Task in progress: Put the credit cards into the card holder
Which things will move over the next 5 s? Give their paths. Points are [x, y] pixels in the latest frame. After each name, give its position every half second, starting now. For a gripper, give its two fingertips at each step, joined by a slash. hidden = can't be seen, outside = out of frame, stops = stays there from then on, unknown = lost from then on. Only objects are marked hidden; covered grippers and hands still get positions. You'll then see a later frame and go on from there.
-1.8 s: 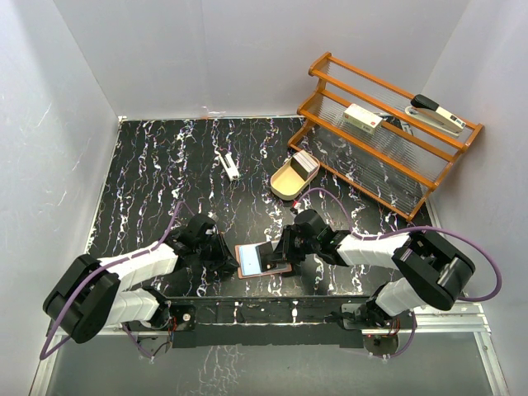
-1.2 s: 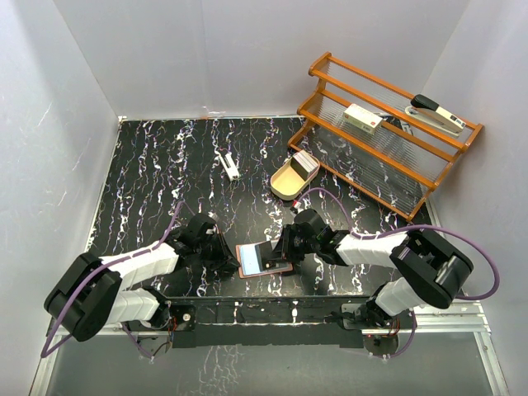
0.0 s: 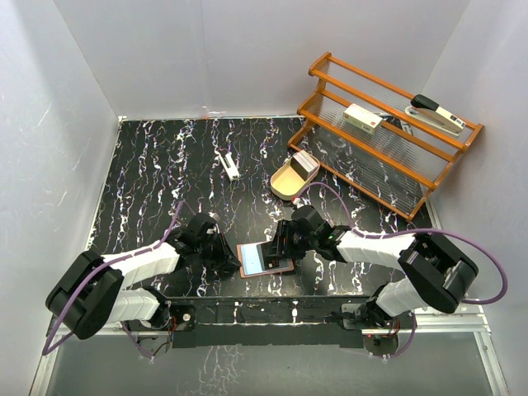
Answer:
black credit card: [268, 256] [264, 257] [262, 257] [259, 257] [257, 257] [255, 258] [252, 258] stops
robot's left gripper: [240, 265]/[241, 264] [241, 264]/[242, 264] [241, 264]/[242, 264] [241, 264]/[242, 264] [241, 264]/[242, 264] [241, 264]/[242, 264] [237, 264]/[238, 264] [232, 261]/[236, 260] [221, 257]/[245, 249] [218, 255]/[242, 247] [220, 255]/[240, 247]
robot's right gripper: [267, 253]/[277, 255] [263, 255]/[273, 256] [260, 254]/[274, 255] [258, 254]/[271, 255] [254, 256]/[266, 256] [251, 256]/[263, 255] [249, 236]/[263, 232] [272, 185]/[289, 180] [286, 171]/[303, 164] [295, 170]/[312, 160] [302, 168]/[312, 161]

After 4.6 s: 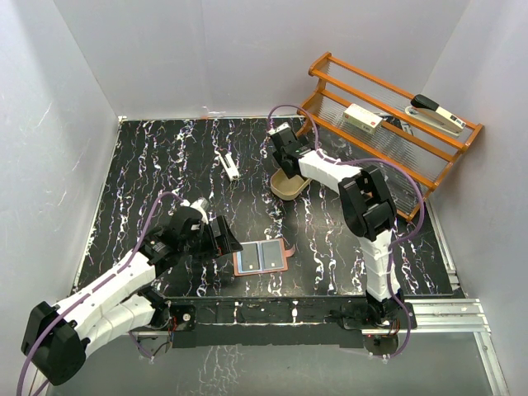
black credit card: hidden hidden hidden hidden [291, 166] [280, 193] [271, 210] [269, 212] [263, 223] [253, 242] [252, 254]
robot's left gripper: [219, 255]/[242, 247] [221, 255]/[241, 248] [223, 254]/[241, 248] [223, 254]/[241, 248] [224, 251]/[244, 244] [233, 238]/[250, 230] [254, 217]/[260, 210] [260, 209]/[261, 208] [257, 214]/[257, 213] [247, 237]/[247, 236] [249, 250]/[250, 250]
robot's right gripper: [298, 170]/[313, 160] [302, 167]/[311, 161] [303, 164]/[309, 159] [302, 161]/[305, 160] [291, 159]/[293, 158] [277, 197]/[278, 197] [274, 208]/[275, 208] [271, 211]/[271, 212] [268, 217]/[270, 220] [278, 219]/[284, 221] [282, 234]/[290, 236]

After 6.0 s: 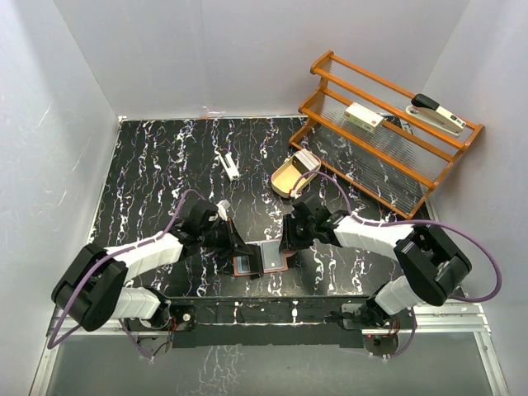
robot's left gripper: [251, 252]/[252, 252] [251, 253]/[252, 253] [251, 255]/[252, 254] [251, 254]/[252, 253] [252, 251]/[253, 251] [253, 253]/[254, 252] [252, 253]/[253, 252] [253, 250]/[254, 249] [252, 249]/[253, 249] [251, 249]/[252, 248] [248, 247]/[256, 241]

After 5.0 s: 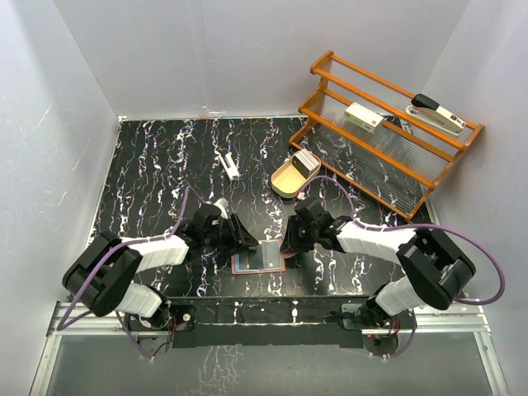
robot's left gripper: [249, 247]/[257, 242] [244, 248]/[254, 242] [253, 251]/[263, 245] [258, 252]/[268, 245] [257, 250]/[268, 243] [229, 253]/[242, 247] [226, 259]/[237, 254] [234, 256]/[239, 255] [237, 255]/[241, 253] [237, 252]/[245, 248] [244, 255]/[247, 253]
robot's right gripper: [281, 249]/[285, 250] [276, 247]/[282, 247] [279, 255]/[284, 256] [277, 255]/[282, 255] [276, 254]/[284, 254] [274, 252]/[284, 253] [272, 250]/[281, 250] [264, 255]/[276, 256] [255, 251]/[266, 253] stops

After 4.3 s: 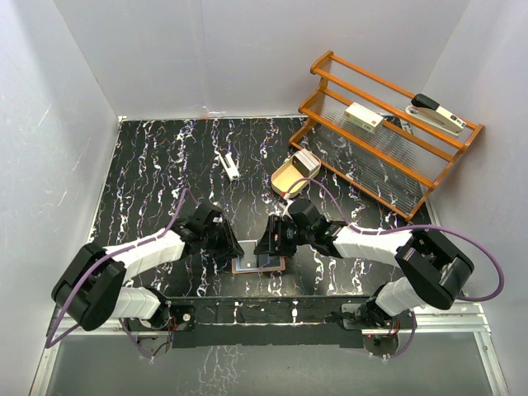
robot's left gripper: [236, 255]/[243, 252] [243, 251]/[246, 249] [246, 255]/[249, 253] [251, 256]/[254, 254] [250, 257]/[253, 255] [250, 257]/[253, 256] [250, 257]/[253, 255] [244, 253]/[252, 249] [234, 256]/[242, 251] stops
robot's right gripper: [255, 251]/[265, 253] [255, 251]/[265, 253] [252, 251]/[261, 253] [252, 252]/[262, 253] [264, 249]/[280, 250] [266, 253]/[282, 254] [260, 254]/[274, 256] [261, 251]/[274, 253] [263, 253]/[277, 256] [258, 253]/[272, 256] [257, 252]/[270, 255]

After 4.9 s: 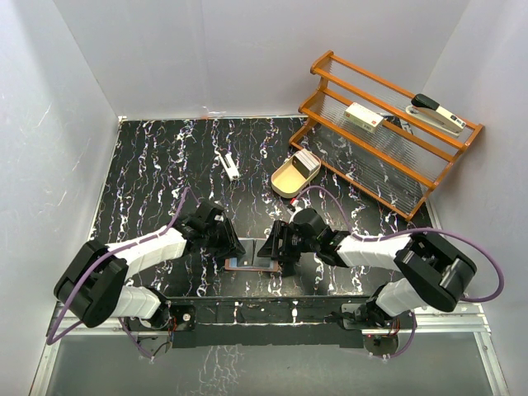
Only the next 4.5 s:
robot's left gripper: [236, 254]/[244, 251] [237, 255]/[245, 251] [244, 253]/[251, 249] [236, 249]/[247, 243] stops
robot's right gripper: [258, 254]/[270, 257] [257, 252]/[270, 255] [269, 256]/[274, 257] [270, 250]/[275, 251] [265, 253]/[269, 254] [265, 255]/[269, 255] [264, 254]/[267, 254] [256, 252]/[259, 252] [254, 253]/[256, 253] [264, 252]/[267, 252]

